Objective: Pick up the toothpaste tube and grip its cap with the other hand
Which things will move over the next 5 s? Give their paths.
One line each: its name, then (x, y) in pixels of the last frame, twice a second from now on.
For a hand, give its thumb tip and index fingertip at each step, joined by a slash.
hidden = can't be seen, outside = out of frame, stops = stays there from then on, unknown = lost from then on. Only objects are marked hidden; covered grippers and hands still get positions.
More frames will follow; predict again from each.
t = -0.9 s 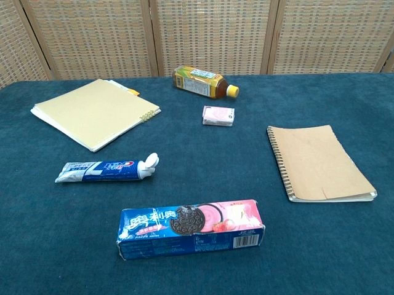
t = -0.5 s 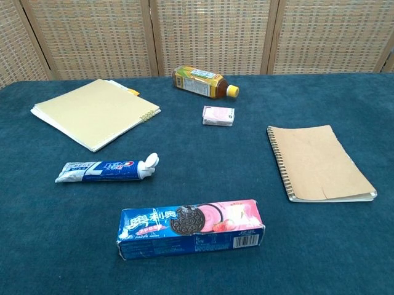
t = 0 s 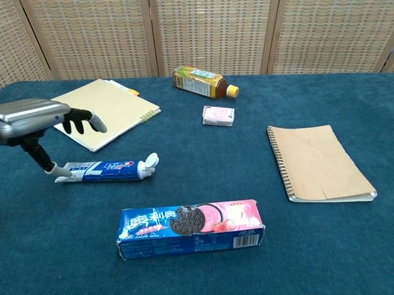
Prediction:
blue and white toothpaste tube: (107, 170) (107, 170) (107, 170) (103, 159) (108, 125) (145, 89) (190, 83) (220, 88) (232, 81) (236, 75) (242, 75)
left hand: (71, 175)/(105, 131) (93, 181)/(120, 150) (97, 184)/(116, 162) (97, 169)/(109, 151) (103, 135)/(111, 116) (140, 100)/(143, 79) (186, 95)/(188, 75) (214, 99)/(217, 79) (227, 92)/(229, 73) (231, 87)/(233, 67) (238, 87)/(239, 67)

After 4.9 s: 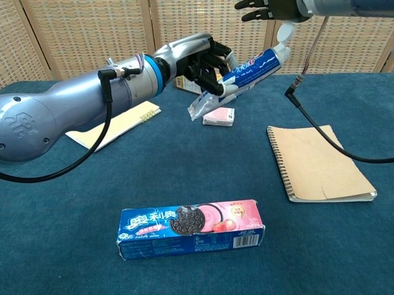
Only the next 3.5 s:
blue and white toothpaste tube: (242, 76) (244, 69) (247, 63) (249, 59) (253, 58) (220, 73) (154, 127) (143, 170)
left hand: (238, 88)/(239, 68) (238, 82)/(239, 62) (240, 76)/(240, 56) (243, 72)/(242, 51) (249, 71)/(247, 48) (216, 84)/(217, 63) (147, 134)/(157, 117) (66, 120)/(79, 57)
right hand: (247, 0)/(235, 6) (255, 0)/(243, 3) (261, 0)/(248, 1) (260, 0)/(248, 3) (265, 0)/(253, 6) (299, 0)/(287, 9) (346, 6)/(347, 15) outside

